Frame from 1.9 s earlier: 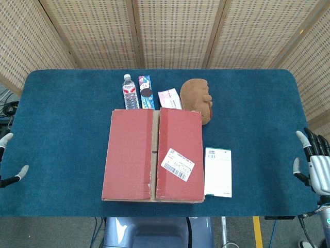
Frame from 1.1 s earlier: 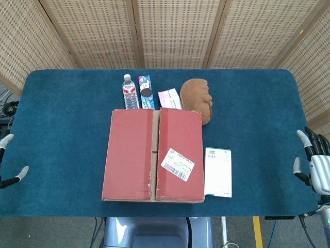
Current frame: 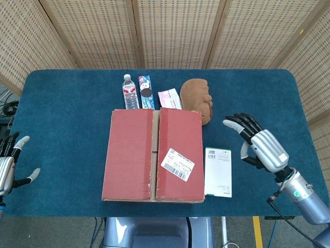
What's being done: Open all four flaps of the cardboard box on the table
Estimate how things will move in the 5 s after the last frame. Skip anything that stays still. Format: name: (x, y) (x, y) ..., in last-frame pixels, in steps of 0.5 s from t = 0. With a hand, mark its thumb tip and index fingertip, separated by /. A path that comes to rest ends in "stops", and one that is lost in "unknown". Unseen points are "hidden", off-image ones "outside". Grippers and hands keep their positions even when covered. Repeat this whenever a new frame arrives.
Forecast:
left robot hand: (39, 169)/(28, 137) (49, 171)/(41, 138) (53, 170)/(46, 138) stops
right robot hand: (246, 143)/(224, 122) (209, 150)/(186, 138) (190, 154)/(169, 147) (175, 157)/(156, 153) (170, 157)/(152, 153) (170, 157)/(153, 153) (172, 156)/(157, 153) (176, 153)/(162, 151) (182, 150)/(168, 148) (196, 142)/(182, 138) (212, 135)/(198, 131)

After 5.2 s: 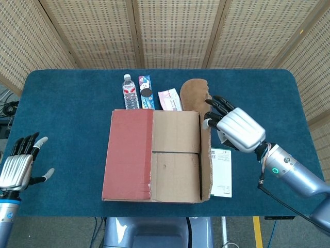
left robot hand: (53, 169)/(47, 138) (54, 166)/(49, 134) (67, 158)/(69, 123) (93, 145)/(112, 126) (117, 150)/(142, 134) (144, 155)/(165, 145) (150, 154)/(163, 150) (145, 150)/(155, 149) (136, 146)/(147, 145) (119, 146)/(132, 143) (94, 145)/(108, 142)
right robot hand: (219, 132)/(205, 128) (238, 130)/(222, 123) (243, 131)/(226, 120) (257, 136)/(240, 112) (259, 141)/(245, 117) (262, 144)/(248, 120) stops

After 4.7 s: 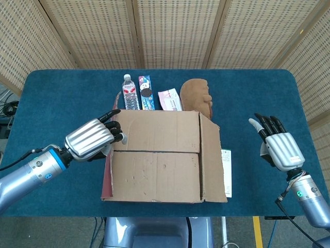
left robot hand: (110, 146)/(124, 142) (83, 144)/(98, 141) (71, 145)/(83, 136) (87, 149)/(94, 124) (109, 151)/(118, 119) (121, 154)/(131, 120) (122, 152)/(130, 118) (119, 142)/(126, 103) (118, 126)/(124, 84) (122, 105)/(126, 63) (122, 96)/(125, 55)
right robot hand: (263, 144)/(250, 120) (262, 144)/(249, 121) (262, 144)/(249, 121) (262, 144)/(253, 120) (264, 144)/(257, 120) (267, 145)/(260, 120) (269, 145)/(262, 120) (270, 144)/(264, 120) (271, 144)/(266, 120) (272, 145)/(267, 120) (273, 146)/(268, 121)

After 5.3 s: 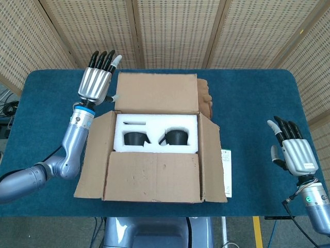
left robot hand: (118, 97)/(121, 56) (121, 106)/(129, 78) (114, 124)/(128, 117) (118, 142)/(130, 138) (119, 150)/(131, 148) (121, 153)/(133, 152) (121, 159)/(138, 157) (121, 169)/(141, 173) (120, 188)/(142, 199) (119, 200)/(140, 212) (107, 182)/(125, 185)

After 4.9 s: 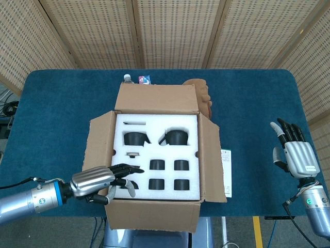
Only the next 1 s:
left robot hand: (113, 188)/(133, 196) (81, 158)/(93, 142) (51, 158)/(50, 139)
right robot hand: (276, 148)/(271, 123) (279, 149)/(276, 124) (281, 151)/(277, 126)

